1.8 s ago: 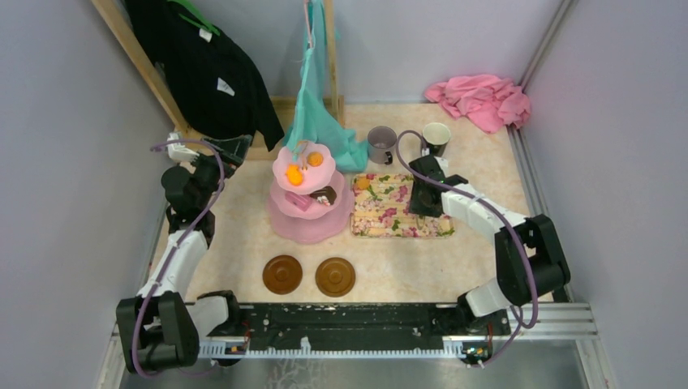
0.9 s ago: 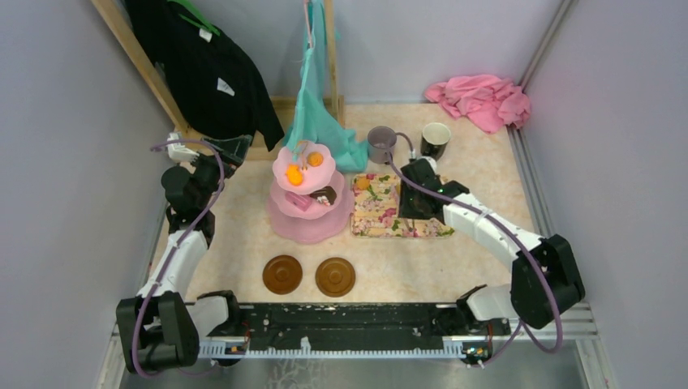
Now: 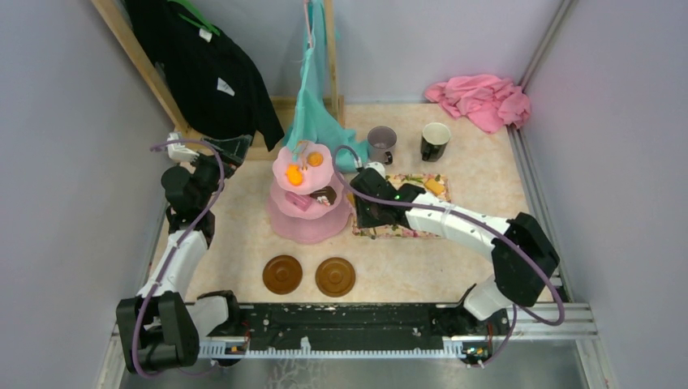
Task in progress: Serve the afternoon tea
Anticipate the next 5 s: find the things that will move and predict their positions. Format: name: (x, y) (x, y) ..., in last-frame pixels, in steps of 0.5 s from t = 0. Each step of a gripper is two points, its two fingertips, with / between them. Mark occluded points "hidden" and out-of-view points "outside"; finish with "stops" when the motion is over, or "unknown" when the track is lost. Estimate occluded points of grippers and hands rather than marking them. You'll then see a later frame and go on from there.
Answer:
metal tongs: (367, 215) (358, 213) (350, 212) hidden hidden hidden hidden hidden hidden hidden hidden
robot's right gripper: (360, 221)/(369, 220) (351, 219)/(360, 217) (345, 217)/(354, 215) (343, 216)/(352, 214) (338, 213)/(350, 209) (338, 213)/(350, 210) (341, 219)/(354, 214) (345, 217)/(352, 214) (344, 215)/(352, 212) (344, 216)/(354, 213) (344, 221)/(358, 215)

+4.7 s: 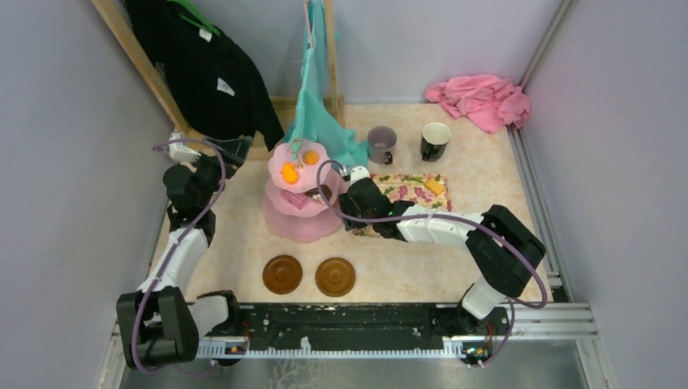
metal tongs: hidden hidden hidden hidden hidden hidden (356, 218) (358, 217) (359, 216) (363, 216) (378, 218)
robot's right gripper: (343, 218)/(356, 213) (344, 221)/(357, 214) (343, 221)/(354, 215) (346, 223)/(353, 219) (347, 221)/(354, 217) (347, 217)/(353, 213) (349, 218)/(355, 214) (350, 215)/(355, 212) (346, 212)/(352, 209) (348, 212)/(352, 209) (360, 212)/(365, 209)

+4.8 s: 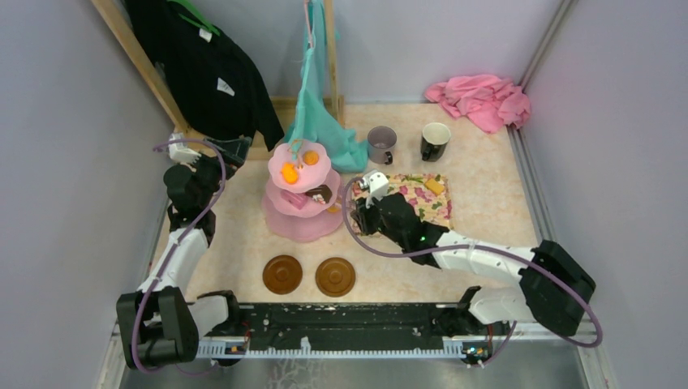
metal tongs: (369, 216) (393, 222) (404, 225) (404, 225) (405, 218) hidden hidden hidden hidden hidden (437, 212)
robot's right gripper: (352, 212)/(357, 209) (381, 216)/(386, 215) (397, 228)/(403, 227) (391, 231)/(402, 231) (390, 224)/(404, 224) (388, 215)/(405, 214) (389, 213)/(405, 212) (392, 214)/(401, 213) (412, 198)/(421, 199) (436, 202)/(445, 204) (433, 205)/(442, 208)

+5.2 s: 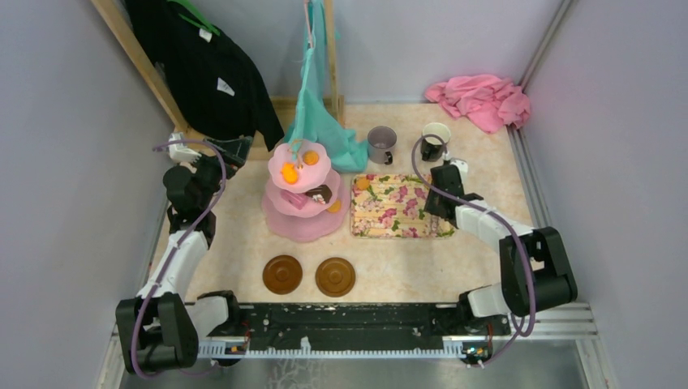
robot's right gripper: (431, 206)/(440, 208) (430, 205)/(438, 208) (436, 195)/(444, 198) (433, 199)/(442, 202) (430, 202)/(438, 204) (437, 202)/(445, 204) (434, 206)/(441, 209) (431, 211)/(437, 213) (434, 218)/(441, 221) (433, 226)/(438, 228) (436, 219)/(440, 221)

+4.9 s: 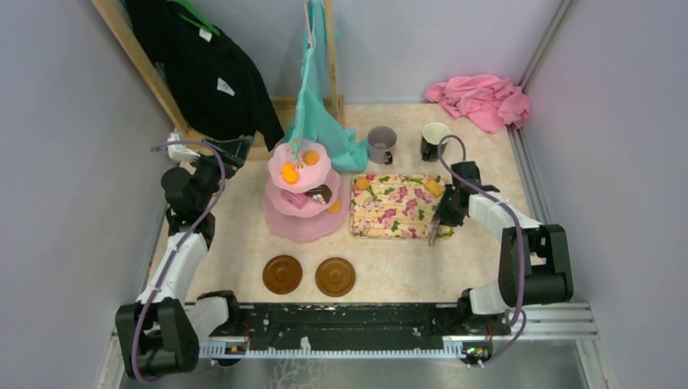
metal tongs: (439, 220) (433, 211) (417, 212) (405, 215) (414, 212) (420, 213) (420, 214) (421, 209) (420, 203) (419, 202) (412, 207)
rectangular yellow biscuit: (434, 188) (428, 184) (415, 180) hidden hidden hidden hidden hidden hidden hidden hidden
robot's right gripper: (436, 220)/(440, 222) (429, 212)/(433, 214) (413, 213)/(418, 214) (400, 216)/(405, 217) (413, 206)/(420, 207) (414, 212)/(424, 213) (414, 214)/(425, 215) (415, 209)/(427, 210) (413, 205)/(426, 205) stops

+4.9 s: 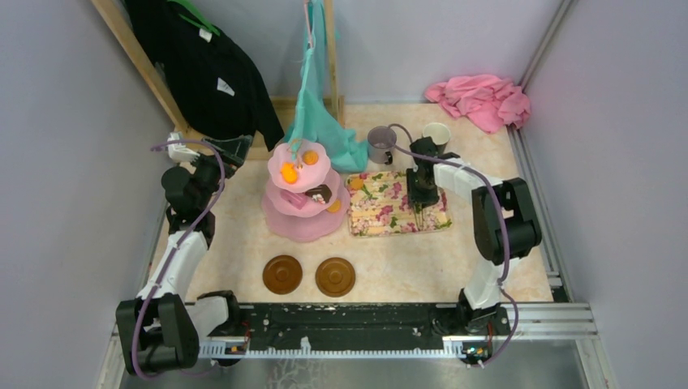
metal tongs: (416, 205) (396, 215) (377, 228) (357, 246) (341, 244) (325, 243) (324, 242) (323, 242) (323, 242) (323, 242) (328, 244)
robot's right gripper: (411, 206)/(421, 206) (400, 209)/(410, 208) (375, 230)/(384, 226) (354, 250)/(363, 245) (330, 252)/(339, 246) (320, 249)/(329, 243) (317, 243)/(327, 238) (317, 243)/(326, 238) (315, 245)/(326, 239) (314, 245)/(325, 239) (321, 246)/(330, 241)

